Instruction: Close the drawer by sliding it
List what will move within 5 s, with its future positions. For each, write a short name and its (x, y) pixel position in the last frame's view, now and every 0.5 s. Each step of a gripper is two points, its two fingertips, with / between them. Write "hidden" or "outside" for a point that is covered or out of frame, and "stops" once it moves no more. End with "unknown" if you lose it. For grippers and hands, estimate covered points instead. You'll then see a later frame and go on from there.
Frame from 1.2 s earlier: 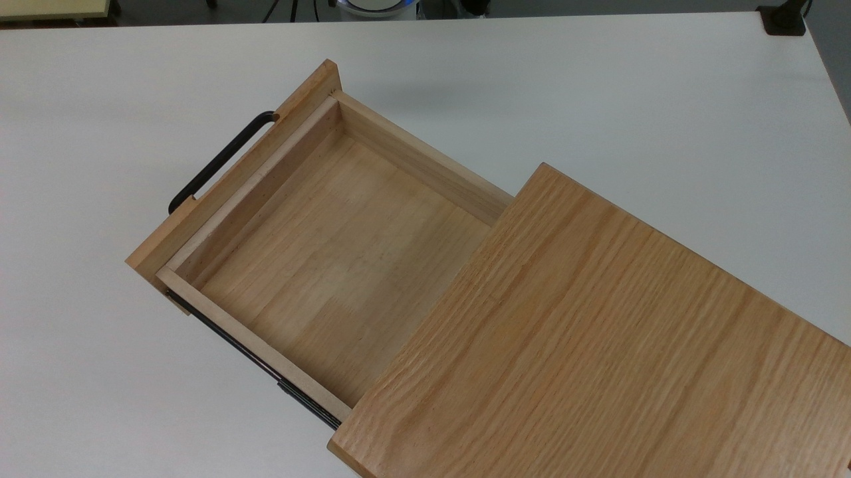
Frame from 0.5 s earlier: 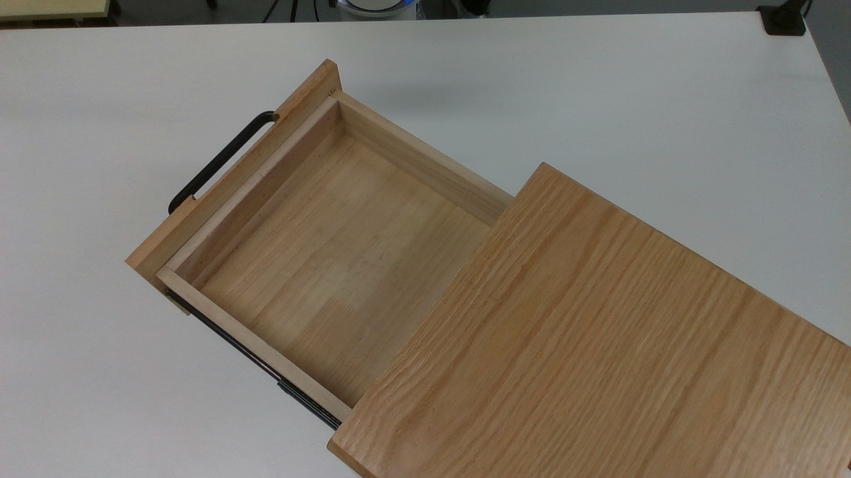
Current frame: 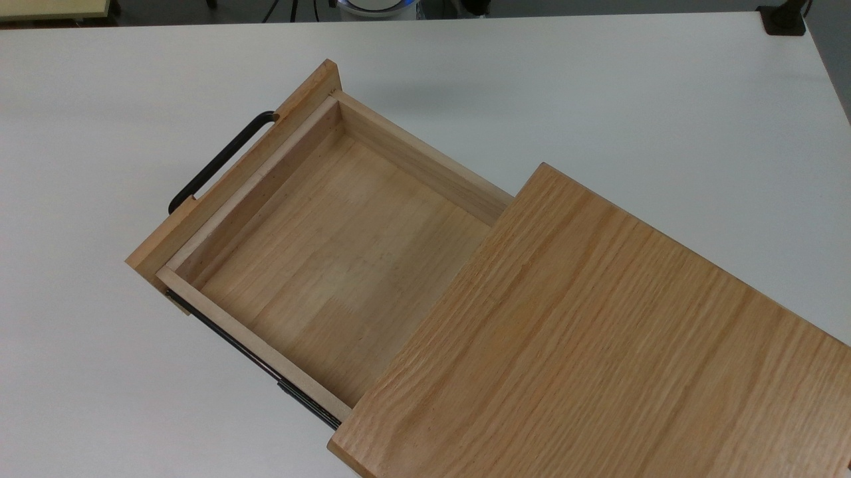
wooden drawer with black handle: (338, 250) (338, 250) (338, 250) (338, 250) (338, 250) (338, 250) (343, 253) (359, 265) (406, 296) (468, 339) (517, 374)
gripper: outside/(330, 4) outside/(330, 5) (226, 12)/(303, 4) (154, 40)/(225, 27) (133, 85)/(156, 84) (174, 149)/(174, 149) (205, 168)/(205, 168) (231, 196)/(231, 196) (268, 224)/(269, 224) (328, 258)/(328, 258) (370, 290)/(370, 290)

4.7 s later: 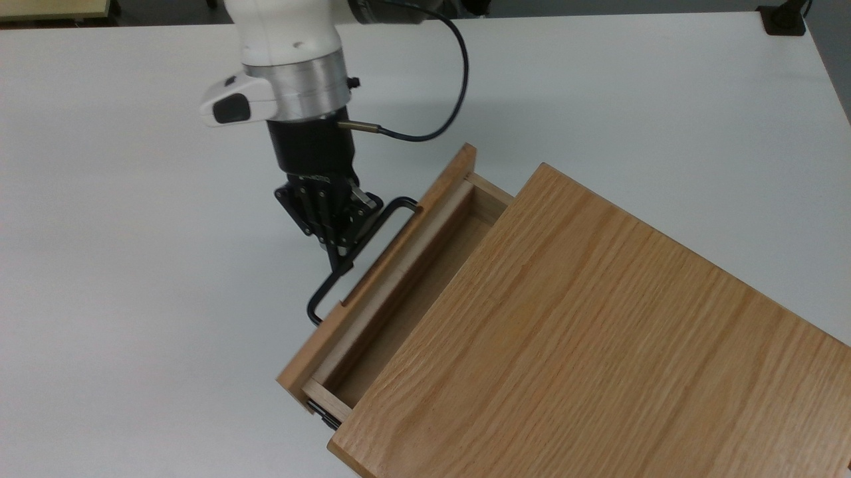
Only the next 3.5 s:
wooden drawer with black handle: (487, 353) (533, 385) (552, 397) stops
gripper: (342, 270)/(343, 270) (384, 301)/(384, 301) (400, 316)/(400, 316) (378, 304)/(378, 304) (336, 195)/(336, 195) (330, 73)/(330, 73) (341, 29)/(341, 29) (302, 30)/(326, 30)

